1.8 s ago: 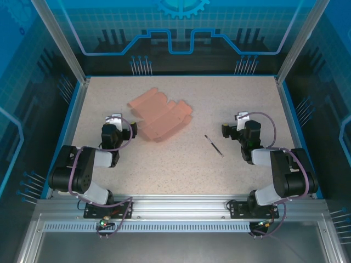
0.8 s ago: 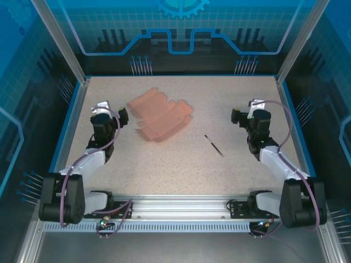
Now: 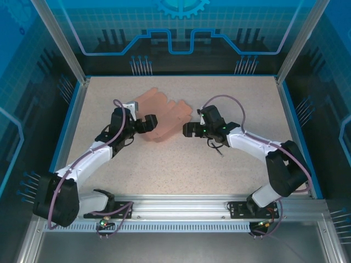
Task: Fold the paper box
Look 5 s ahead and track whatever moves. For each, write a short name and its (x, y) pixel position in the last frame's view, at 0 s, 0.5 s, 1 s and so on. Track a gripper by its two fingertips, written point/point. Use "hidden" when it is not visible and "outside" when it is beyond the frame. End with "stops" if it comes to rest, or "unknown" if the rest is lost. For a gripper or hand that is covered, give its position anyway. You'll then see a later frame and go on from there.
salmon-pink paper box blank: (160, 115) (160, 115) (160, 115) (159, 115) (157, 114) (158, 116) (168, 112) (172, 118) (168, 135) (170, 139) (171, 142)
robot's left gripper: (138, 121)/(154, 118) (139, 125)/(156, 122) (138, 123)/(155, 120) (138, 122)/(155, 120) (137, 122)/(154, 120) (137, 122)/(153, 120) (133, 100)/(151, 101) (140, 85)/(155, 103) (153, 103)/(161, 123) (160, 115)/(163, 123) (161, 120)/(162, 123)
robot's right gripper: (186, 130)/(202, 129) (179, 128)/(190, 131) (178, 126)/(185, 128) (178, 125)/(184, 128) (179, 123)/(182, 125) (182, 120)/(182, 120) (196, 97)/(197, 97) (192, 100)/(192, 100) (185, 117)/(185, 116) (186, 119)/(186, 119) (185, 120)/(185, 120)

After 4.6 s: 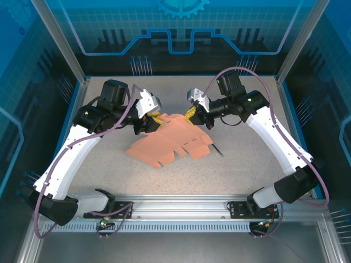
salmon-pink paper box blank: (170, 139) (171, 142) (171, 137) (172, 134) (171, 134) (170, 135) (170, 137) (169, 139) (171, 140) (176, 140) (179, 140)
robot's left gripper: (160, 116)/(163, 123) (162, 121)/(162, 122) (161, 120)/(161, 121) (159, 116)/(159, 117) (158, 114)/(158, 114) (158, 109)/(158, 110) (157, 107)/(157, 107) (157, 106)/(157, 106) (154, 103)/(159, 106) (145, 101)/(153, 103) (169, 134)/(177, 136)
robot's right gripper: (186, 119)/(186, 119) (186, 120)/(186, 120) (189, 118)/(190, 111) (190, 117)/(190, 110) (190, 114)/(190, 114) (188, 112)/(188, 112) (187, 111)/(187, 111) (188, 114)/(188, 114) (194, 116)/(194, 116) (195, 123)/(195, 123) (195, 123)/(195, 122)

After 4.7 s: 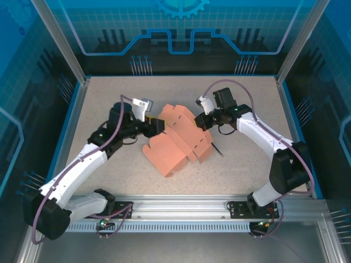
robot's left gripper: (158, 120)/(165, 122) (175, 139)/(182, 141) (178, 145)/(183, 146) (181, 143)/(185, 144) (182, 142)/(185, 143) (182, 142)/(186, 143) (182, 142)/(186, 143) (182, 142)/(186, 143) (181, 142)/(186, 143) (165, 134)/(172, 135) (145, 129)/(158, 128)
robot's right gripper: (195, 122)/(195, 122) (195, 122)/(195, 122) (195, 122)/(196, 121) (196, 121)/(196, 121) (194, 123)/(194, 123) (191, 126)/(191, 126) (189, 127)/(190, 127) (191, 126)/(191, 126) (193, 124)/(193, 123) (194, 120)/(194, 119) (191, 120)/(191, 119)

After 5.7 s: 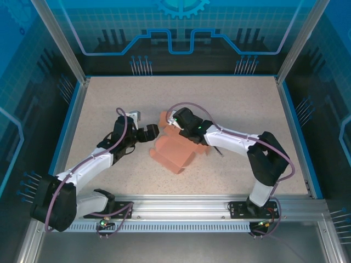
robot's left gripper: (139, 130)/(156, 128) (155, 129)/(168, 132) (159, 132)/(170, 136) (162, 131)/(174, 135) (164, 128)/(175, 132) (163, 128)/(174, 132) (171, 130)/(179, 133) (175, 132)/(184, 136) (171, 129)/(180, 134) (165, 114)/(174, 118) (169, 111)/(178, 114)

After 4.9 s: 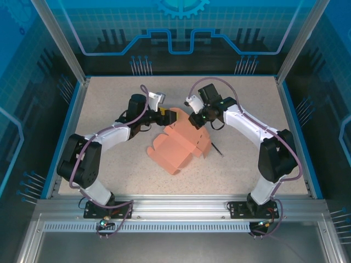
robot's left gripper: (169, 112)/(178, 115) (171, 111)/(178, 114) (168, 109)/(177, 112) (174, 111)/(180, 114) (176, 115)/(182, 119) (156, 116)/(166, 118) (138, 118)/(149, 114) (139, 118)/(148, 115) (145, 119)/(153, 117) (154, 124)/(162, 122) (156, 125)/(164, 125)
robot's right gripper: (191, 121)/(191, 121) (191, 121)/(191, 121) (191, 120)/(191, 120) (191, 120)/(191, 120) (192, 117)/(192, 117) (191, 120)/(191, 120) (186, 119)/(187, 119) (184, 118)/(184, 118) stops

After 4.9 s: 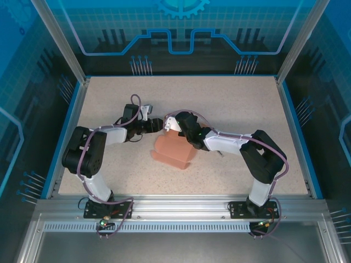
robot's left gripper: (155, 125)/(164, 124) (158, 126)/(167, 126) (158, 127)/(167, 127) (159, 126)/(169, 127) (161, 126)/(171, 128) (165, 126)/(171, 128) (164, 123)/(171, 126) (162, 122)/(169, 125) (160, 120)/(166, 122) (161, 121)/(166, 123) (163, 121)/(168, 123)

